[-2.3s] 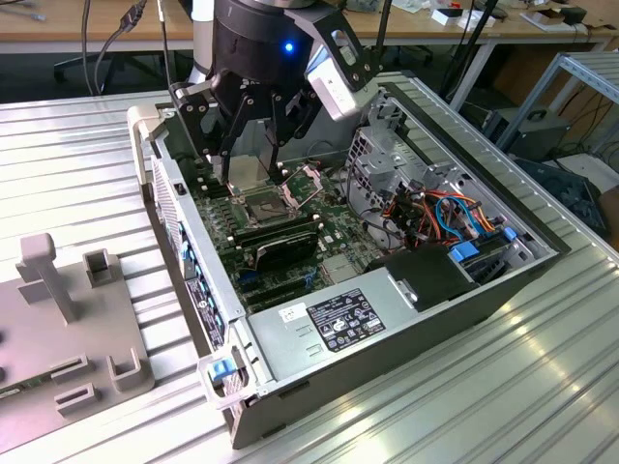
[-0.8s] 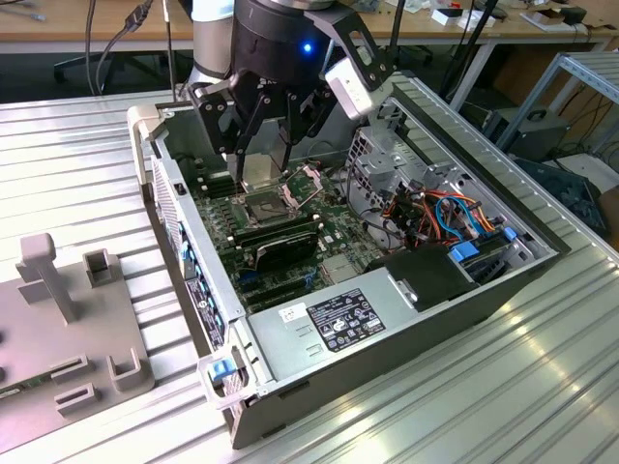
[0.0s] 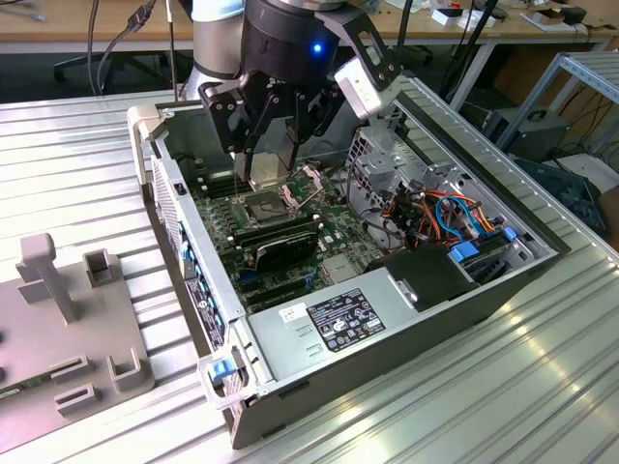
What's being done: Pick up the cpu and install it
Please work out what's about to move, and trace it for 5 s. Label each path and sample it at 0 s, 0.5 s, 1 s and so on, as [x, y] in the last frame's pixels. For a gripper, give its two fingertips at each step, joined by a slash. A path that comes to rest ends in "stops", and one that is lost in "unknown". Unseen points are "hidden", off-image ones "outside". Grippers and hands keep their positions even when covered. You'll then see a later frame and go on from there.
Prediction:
square silver CPU: [267, 168] [271, 168] [274, 167] [276, 167] [278, 166] [280, 166] [282, 165] [283, 165] stops
gripper: [283, 167]/[246, 175] [287, 166]/[251, 174] [291, 165]/[255, 174] [293, 165]/[258, 173] [295, 165]/[259, 173] [296, 164]/[260, 173] [297, 164]/[261, 172] [298, 164]/[262, 172] [298, 164]/[263, 172] [300, 164]/[265, 172] [303, 163]/[268, 172]

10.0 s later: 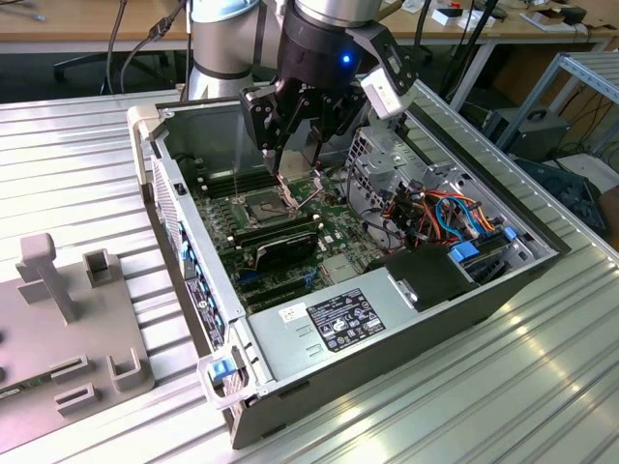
square silver CPU: [293, 163] [293, 163] [293, 163] [292, 165] [289, 167] [284, 165] [280, 163] [281, 165] [282, 167] stops
gripper: [307, 162]/[275, 169] [306, 162]/[274, 169] [306, 161]/[274, 169] [306, 161]/[274, 169] [303, 165]/[272, 173] [298, 163]/[267, 170] [294, 162]/[263, 169] [290, 162]/[260, 169] [289, 164]/[260, 170] [294, 165]/[266, 171] [297, 165]/[269, 172]

